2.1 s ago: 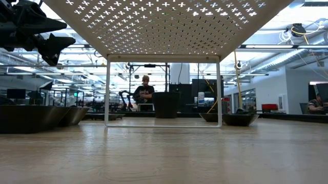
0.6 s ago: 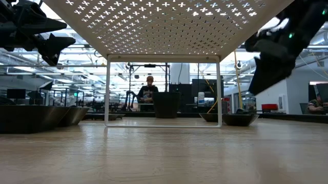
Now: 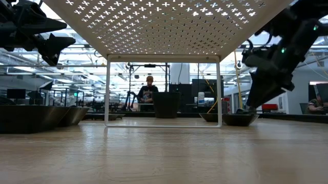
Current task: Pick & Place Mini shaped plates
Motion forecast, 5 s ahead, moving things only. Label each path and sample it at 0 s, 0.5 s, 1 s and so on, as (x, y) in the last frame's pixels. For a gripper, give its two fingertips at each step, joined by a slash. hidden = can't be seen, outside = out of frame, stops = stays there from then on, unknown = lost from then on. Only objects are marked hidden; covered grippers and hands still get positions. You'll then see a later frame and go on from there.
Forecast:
robot's right gripper: (248, 99)/(253, 101) (245, 102)/(250, 104) (250, 109)/(256, 111) (251, 110)/(255, 111) (252, 110)/(252, 110) (235, 80)/(235, 80) (215, 25)/(215, 25) outside (200, 17)/(200, 17) (204, 27)/(204, 27) (205, 27)/(204, 29)

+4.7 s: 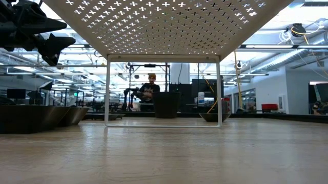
small black shallow plate: (215, 117) (215, 117) (215, 117) (215, 117) (215, 117) (215, 117) (215, 117) (216, 117) (217, 117) (214, 116) (205, 103)
robot's right gripper: (205, 28)/(205, 28) (205, 26)/(204, 29) (206, 17)/(205, 21) (217, 62)/(219, 65) (224, 94)/(231, 96) (229, 104)/(235, 107) (227, 109)/(233, 112) (227, 109)/(233, 112) (229, 110)/(231, 111) (224, 106)/(224, 106) (212, 94)/(212, 94)

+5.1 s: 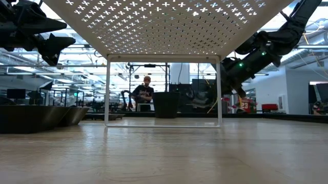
small black shallow plate: (203, 100) (187, 70) hidden hidden hidden hidden hidden hidden hidden hidden hidden
robot's right gripper: (209, 90)/(209, 90) (197, 67)/(197, 67) (191, 35)/(191, 35) (180, 8)/(180, 8) (199, 6)/(199, 6) (199, 7)/(199, 7) (201, 8)/(200, 9) (212, 8)/(211, 10) (233, 21)/(233, 21) (246, 38)/(246, 39) (250, 41)/(250, 41)

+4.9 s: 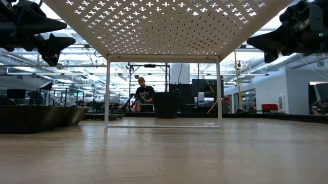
robot's left gripper: (75, 40)/(65, 27) (75, 40)/(65, 27) (75, 40)/(65, 27) (75, 40)/(65, 27) (75, 40)/(65, 27) (75, 40)/(65, 27) (79, 38)/(68, 27) (84, 51)/(78, 40) (63, 71)/(58, 65) (30, 106)/(28, 106) (23, 113)/(20, 115)
robot's right gripper: (250, 42)/(250, 42) (252, 42)/(252, 42) (256, 45)/(256, 45) (258, 55)/(258, 55) stops

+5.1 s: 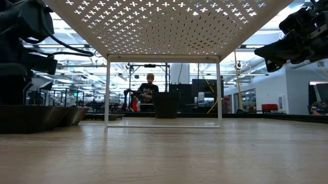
black square mini dish: (67, 117) (76, 117) stops
robot's left gripper: (21, 114)/(19, 115) (22, 110)/(22, 110) (36, 75)/(36, 75) (81, 1)/(80, 1) outside outside outside outside (103, 1)/outside (73, 74)/(73, 75) (88, 100)/(84, 101)

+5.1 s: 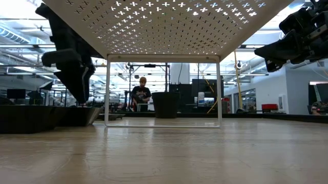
black square mini dish: (76, 117) (76, 117) (76, 117) (76, 117) (76, 116) (78, 99) hidden hidden hidden hidden hidden
robot's left gripper: (87, 101)/(84, 102) (80, 115)/(75, 116) (83, 115)/(78, 115) (82, 115)/(79, 115) (81, 115)/(80, 115) (84, 94)/(83, 94) (93, 53)/(93, 53) outside outside outside outside

